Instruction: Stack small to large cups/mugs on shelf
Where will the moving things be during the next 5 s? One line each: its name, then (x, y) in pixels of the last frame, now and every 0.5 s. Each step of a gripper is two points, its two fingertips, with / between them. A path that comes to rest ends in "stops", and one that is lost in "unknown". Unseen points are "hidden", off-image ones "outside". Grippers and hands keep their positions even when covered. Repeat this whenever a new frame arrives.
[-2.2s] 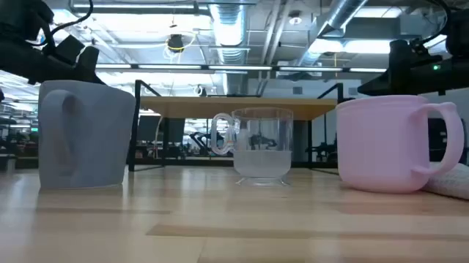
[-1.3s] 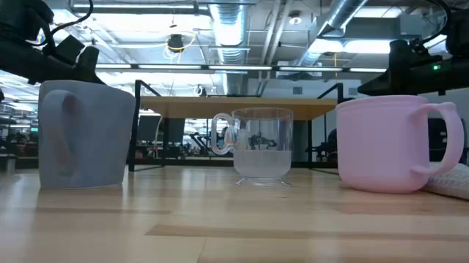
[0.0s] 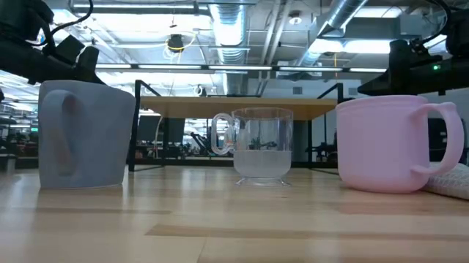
robot's left gripper: (116, 96)/(116, 96) (116, 96)/(116, 96) (116, 96)/(116, 96) (116, 96)/(116, 96) (115, 96)/(115, 96) (118, 94)/(119, 93) (123, 61)/(123, 51) (127, 52)/(125, 40) (121, 61)/(116, 49) (101, 79)/(98, 69) (105, 92)/(100, 85)

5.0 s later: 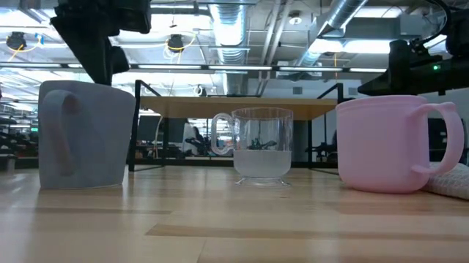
gray mug: (86, 135) (86, 135) (87, 135) (87, 135) (88, 135) (93, 135) (93, 135) (91, 129) (117, 90) (160, 47) (187, 38)
robot's left gripper: (105, 92)/(100, 85) (101, 115)/(95, 111) (109, 117)/(104, 113) (107, 116)/(101, 111) (113, 112)/(112, 112) (117, 114)/(114, 111) (109, 132)/(104, 129) (109, 140)/(108, 139) (134, 105)/(133, 104) (177, 43)/(177, 43) (186, 46)/(186, 45)

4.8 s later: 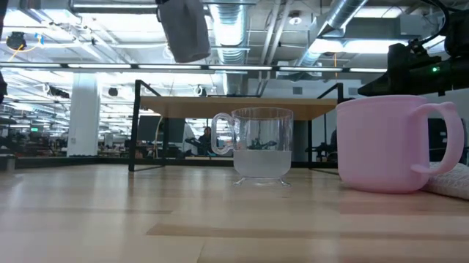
gray mug: (185, 28) (190, 53) (205, 60) (204, 58) (182, 56) (182, 69) (180, 75) stops
robot's left gripper: (185, 39)/(185, 39) (190, 59)/(190, 59) (204, 65)/(204, 65) (202, 63)/(202, 63) (181, 64)/(181, 64) (181, 75)/(181, 75) (176, 81)/(176, 81) (180, 88)/(180, 88) (178, 91)/(179, 89) stops

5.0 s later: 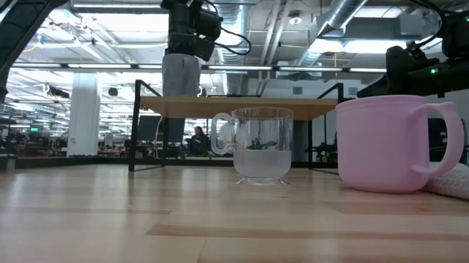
robot's left gripper: (177, 91)/(179, 86) (187, 79)/(191, 71) (183, 73)/(188, 64) (174, 43)/(176, 34) outside outside outside outside (140, 15)/(139, 13) (133, 28)/(132, 26) (126, 32)/(125, 30)
robot's right gripper: (357, 95)/(358, 96) (357, 95)/(358, 96) (357, 95)/(358, 96) (357, 94)/(358, 96) (356, 88)/(357, 90) (356, 87)/(357, 88) (356, 87)/(357, 88) (355, 68)/(355, 70) (355, 60)/(355, 62) (356, 49)/(356, 52) (357, 47)/(356, 50)

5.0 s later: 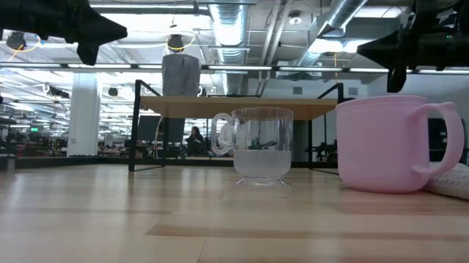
pink mug: (393, 144) (393, 144) (393, 144) (393, 144) (393, 144) (393, 144) (393, 144) (393, 144) (393, 144) (393, 140) (399, 132)
robot's left gripper: (126, 32)/(125, 30) (123, 29)/(123, 26) (123, 29)/(123, 26) (123, 29)/(123, 26) (123, 29)/(123, 26) (123, 34)/(123, 32) (123, 34)/(123, 32) (122, 41)/(122, 39) (122, 45)/(121, 43) (120, 51)/(120, 49) (119, 54)/(119, 52)
robot's right gripper: (357, 47)/(356, 50) (358, 42)/(355, 55) (359, 34)/(355, 54) (368, 8)/(360, 30) outside/(358, 2) outside/(347, 9) (362, 4)/(352, 27) (378, 45)/(368, 61) (391, 93)/(379, 106) (363, 90)/(351, 101) (363, 125)/(352, 130)

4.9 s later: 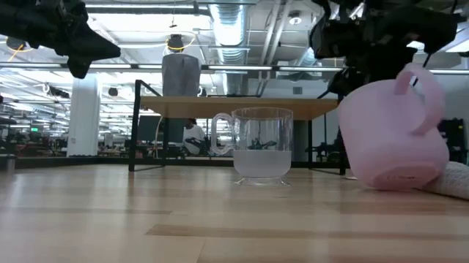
pink mug: (394, 131) (420, 133) (420, 133) (419, 130) (423, 129) (424, 129) (421, 131) (408, 135) (395, 138) (391, 139) (388, 140)
robot's left gripper: (119, 53)/(119, 51) (119, 56)/(118, 53) (118, 56)/(118, 53) (118, 56)/(118, 53) (117, 57)/(117, 55) (117, 57)/(117, 55) (115, 63)/(115, 60) stops
robot's right gripper: (366, 123)/(354, 128) (345, 98)/(334, 106) (362, 100)/(348, 109) (374, 74)/(358, 88) (417, 73)/(392, 86) (413, 80)/(386, 94) (424, 73)/(396, 89) (423, 61)/(395, 77) (441, 53)/(407, 71) (413, 56)/(385, 75) (433, 48)/(397, 74)

